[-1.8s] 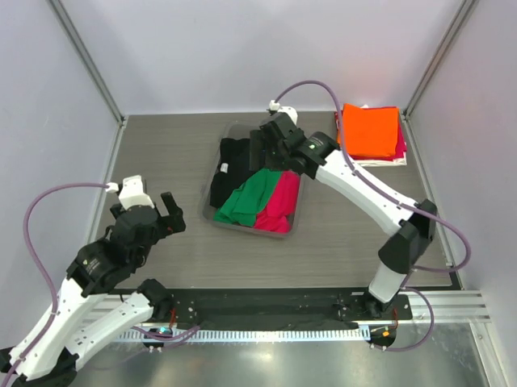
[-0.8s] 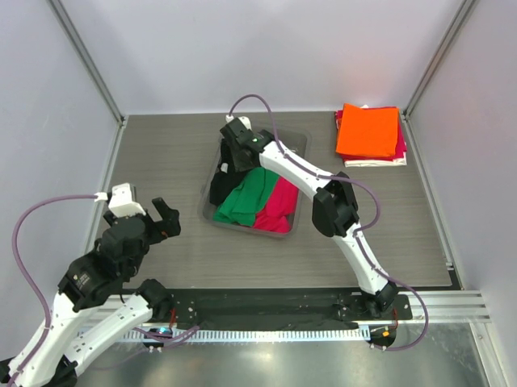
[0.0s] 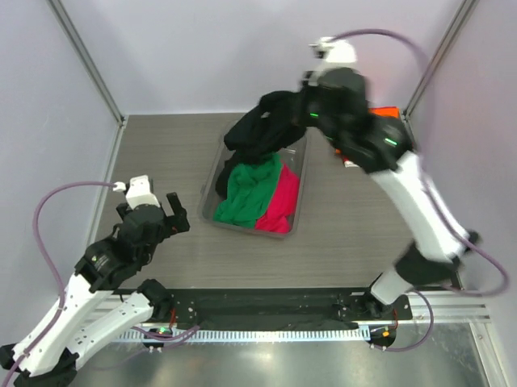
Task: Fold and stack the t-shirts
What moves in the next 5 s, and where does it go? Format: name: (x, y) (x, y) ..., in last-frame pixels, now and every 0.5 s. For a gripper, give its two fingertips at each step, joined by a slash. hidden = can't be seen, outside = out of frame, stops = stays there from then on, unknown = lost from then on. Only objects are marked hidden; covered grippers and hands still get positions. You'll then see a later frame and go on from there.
black t-shirt: (260, 131) (304, 174) (331, 202) (334, 212) (340, 222) (342, 223) (343, 230) (343, 234) (343, 234) (343, 235) (318, 230)
clear plastic bin: (255, 180) (255, 180) (232, 168) (190, 149) (177, 148) (155, 148) (133, 150) stops
green t-shirt: (248, 193) (246, 198) (232, 187) (200, 161) (182, 156) (154, 158) (126, 164) stops
crumpled pink-red t-shirt: (277, 200) (274, 198) (248, 181) (201, 157) (187, 156) (164, 157) (140, 161) stops
robot's left gripper: (154, 216)/(185, 210) (179, 192)/(208, 187) (211, 183)/(213, 183) (122, 171)/(145, 163) (194, 138)/(221, 136) (216, 175)/(239, 172) (198, 181)/(223, 176) (283, 186)/(306, 190) (304, 180)/(325, 182) (323, 191)/(323, 191) (252, 191)/(252, 191)
robot's right gripper: (295, 100)/(296, 100) (374, 159)/(376, 159) (389, 188)/(390, 188) (379, 196)/(380, 196) (370, 206)/(371, 206) (371, 207)/(372, 207) (387, 205)/(410, 225) (386, 205)/(410, 225) (380, 213)/(405, 232) (376, 216)/(401, 235) (332, 211)/(352, 220)

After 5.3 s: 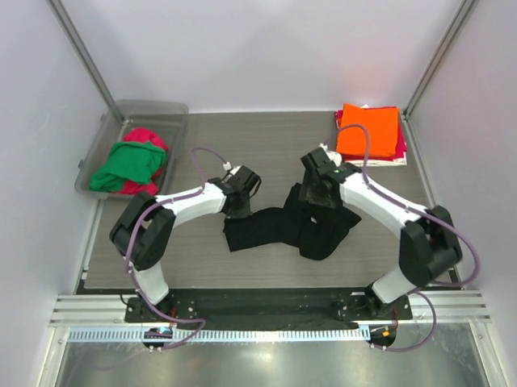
black t-shirt: (297, 226) (296, 228) (262, 227) (242, 226) (241, 226) (243, 222) (273, 179) (291, 250) stops
robot's left gripper: (242, 215)/(242, 215) (241, 216)/(241, 216) (217, 201)/(217, 201) (199, 221)/(199, 221) (197, 225)/(197, 225) (193, 219)/(193, 219) (168, 182)/(168, 182) (173, 208)/(174, 208) (175, 220)/(175, 220) stops
robot's right gripper: (305, 201)/(321, 205) (291, 206)/(297, 206) (336, 167)/(336, 167) (301, 212)/(330, 212) (234, 204)/(258, 198) (252, 199)/(253, 198) (358, 165)/(364, 165) (337, 210)/(370, 213) (310, 200)/(334, 205) (308, 190)/(325, 196) (302, 195)/(307, 197)

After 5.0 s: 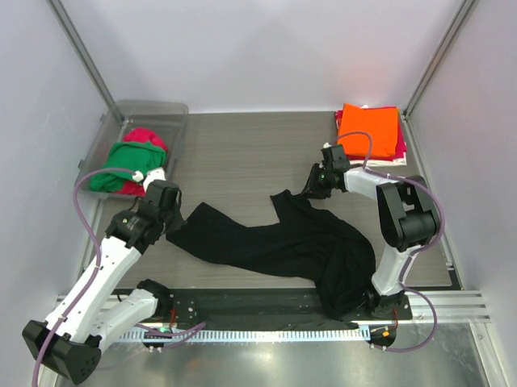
black t-shirt: (292, 248) (292, 247) (284, 220) (272, 196) (295, 233) (286, 246) (271, 242) (273, 248) (271, 244) (265, 234) (260, 225)
robot's left gripper: (178, 219)/(178, 219) (178, 219)/(178, 219) (168, 184)/(168, 184) (122, 152)/(122, 152) (41, 182)/(41, 182) (149, 112)/(149, 112) (177, 158)/(196, 152) (197, 174)/(217, 168) (203, 187)/(220, 181) (187, 176)/(201, 170) (177, 183)/(196, 173)
robot's right gripper: (302, 195)/(307, 197) (304, 198)/(304, 198) (322, 134)/(323, 134) (399, 119)/(399, 119) outside (398, 54)/(398, 54) (326, 119)/(350, 123) (311, 149)/(336, 156) (296, 169)/(318, 174) (273, 142)/(293, 146) (299, 146)/(322, 148)

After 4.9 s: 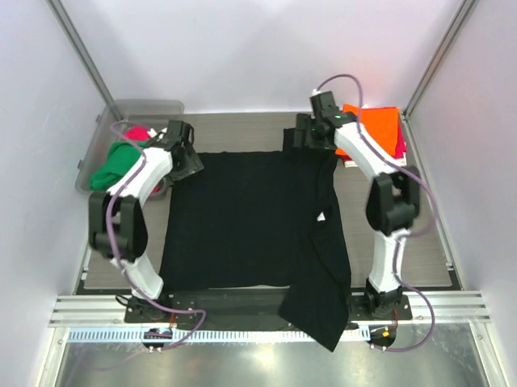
black t-shirt: (260, 225) (260, 225) (260, 225) (262, 225) (267, 224) (271, 224) stops
robot's left gripper: (177, 183)/(196, 173) (158, 208)/(181, 197) (152, 216)/(174, 206) (151, 217)/(174, 206) (151, 217)/(174, 206) (156, 217)/(178, 208) (155, 216)/(177, 206) (156, 215)/(178, 205) (178, 223)/(196, 214) (177, 219)/(196, 210) (196, 207)/(213, 199)
robot's right gripper: (299, 146)/(322, 148) (326, 192)/(339, 194) (324, 196)/(333, 198) (334, 196)/(334, 197) (376, 186)/(398, 198) (331, 199)/(349, 210) (354, 230)/(372, 248) (361, 216)/(372, 230) (329, 230)/(338, 238) (374, 199)/(395, 224) (319, 204)/(343, 217)

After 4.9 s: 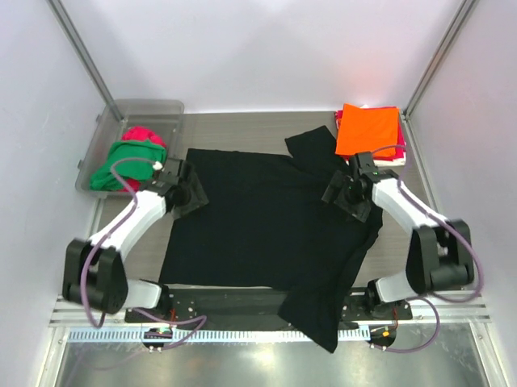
black t-shirt: (271, 224) (270, 212) (267, 198) (267, 193) (267, 193) (267, 193) (267, 193) (268, 194) (270, 196) (272, 204) (270, 200)
robot's left gripper: (189, 213)/(207, 204) (206, 197)/(221, 189) (196, 180)/(211, 169) (178, 208)/(196, 196) (163, 263)/(175, 246) (170, 259)/(173, 255) (173, 253)/(173, 253) (171, 244)/(171, 244) (163, 246)/(163, 246) (164, 257)/(164, 257) (168, 229)/(168, 229)
robot's right gripper: (323, 206)/(346, 219) (306, 181)/(328, 192) (293, 157)/(314, 164) (327, 201)/(353, 211) (332, 243)/(356, 260) (331, 246)/(354, 263) (328, 254)/(338, 260) (336, 255)/(336, 255) (356, 243)/(357, 243) (362, 249)/(362, 249) (348, 217)/(348, 217)

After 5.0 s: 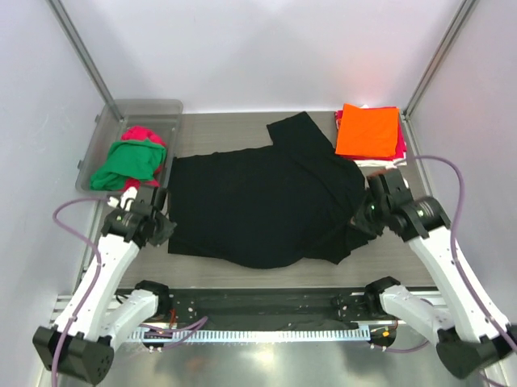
black t-shirt: (270, 201) (272, 191) (271, 189) (271, 189) (271, 180) (272, 171) (273, 164) (271, 201) (272, 209) stops
robot's left gripper: (169, 234)/(169, 234) (166, 216)/(166, 216) (162, 214)/(163, 214) (154, 225)/(170, 205) (170, 253)/(182, 233) (179, 238)/(181, 235) (159, 197)/(159, 196) (168, 245)/(168, 245) (157, 259)/(168, 232) (144, 235)/(164, 213) (143, 228)/(163, 208)
robot's right gripper: (350, 223)/(350, 223) (338, 181)/(338, 181) (331, 161)/(334, 163) (358, 181)/(381, 195) (355, 217)/(369, 231) (364, 217)/(365, 219) (382, 172)/(382, 172) (374, 232)/(374, 232) (374, 225)/(386, 252) (330, 135)/(352, 150) (296, 122)/(316, 128)

